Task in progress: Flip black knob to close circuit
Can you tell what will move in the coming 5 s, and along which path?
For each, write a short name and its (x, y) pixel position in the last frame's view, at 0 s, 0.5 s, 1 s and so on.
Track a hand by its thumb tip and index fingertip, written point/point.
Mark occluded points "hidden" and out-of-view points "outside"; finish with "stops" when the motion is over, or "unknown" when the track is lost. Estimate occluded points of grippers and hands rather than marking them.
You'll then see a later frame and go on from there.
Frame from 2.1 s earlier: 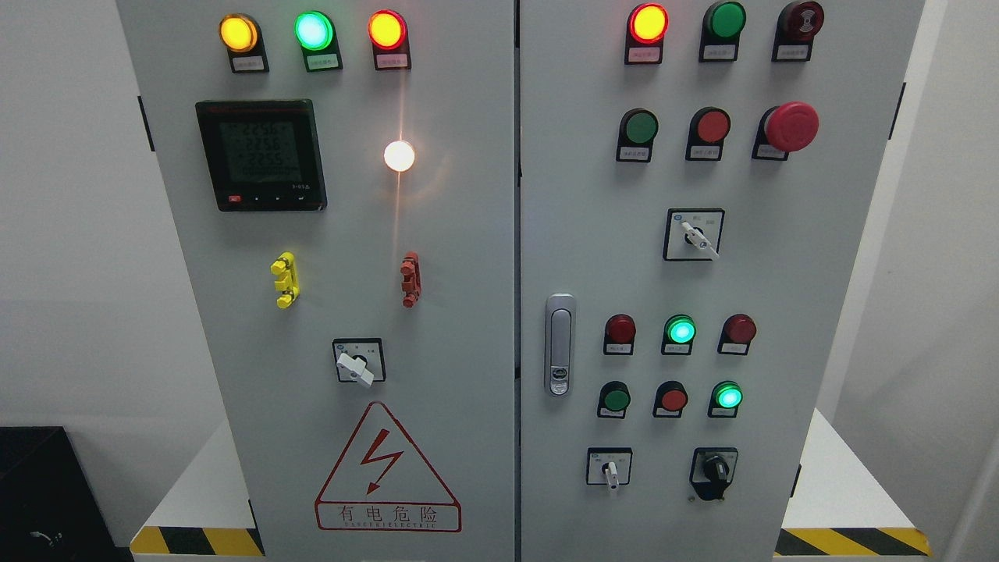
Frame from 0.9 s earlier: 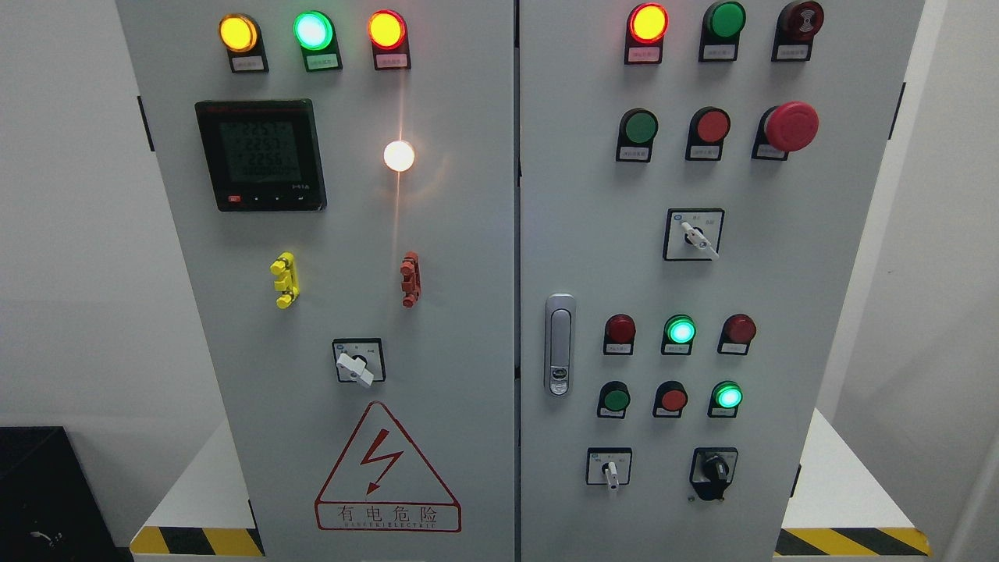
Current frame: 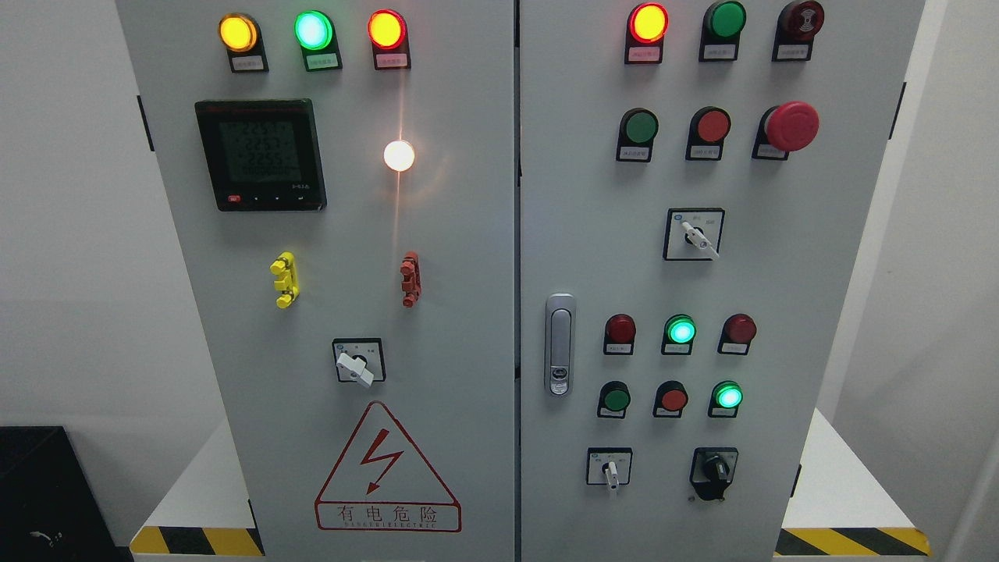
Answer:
right robot hand: outside outside (704, 539)/(770, 540) (706, 515)/(772, 517) (698, 497)/(765, 500) (700, 494)/(768, 495) (702, 490)/(771, 491) (705, 487)/(775, 487) (709, 487)/(779, 486) (721, 492)/(788, 488) (723, 492)/(789, 487)

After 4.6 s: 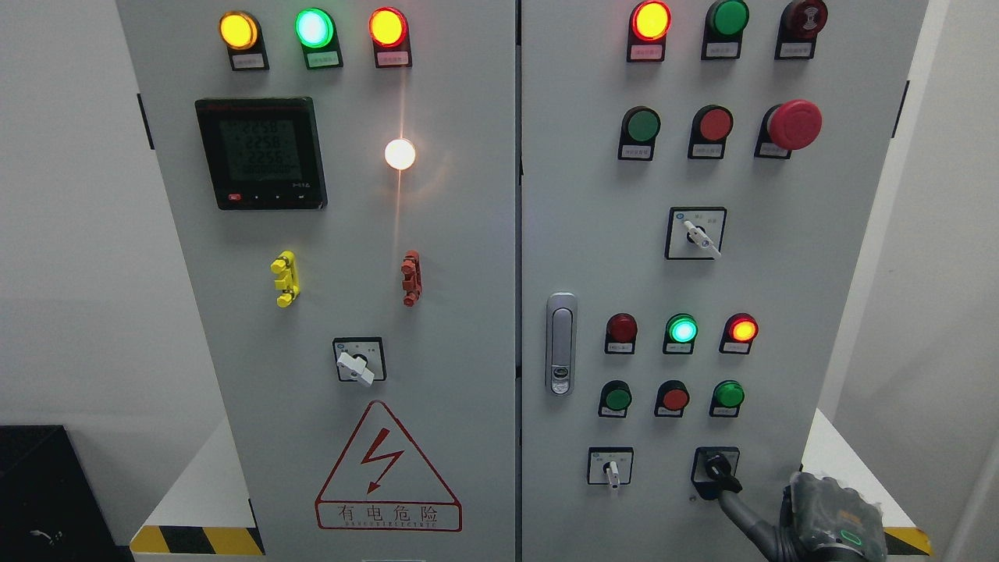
right robot hand: (724, 493)/(790, 489) (723, 492)/(788, 486) (721, 490)/(787, 484) (715, 489)/(782, 485) (708, 488)/(775, 486) (701, 488)/(768, 487) (696, 501)/(762, 500) (696, 522)/(762, 524) (708, 520)/(761, 533) (731, 540)/(763, 551) (737, 552)/(779, 560)

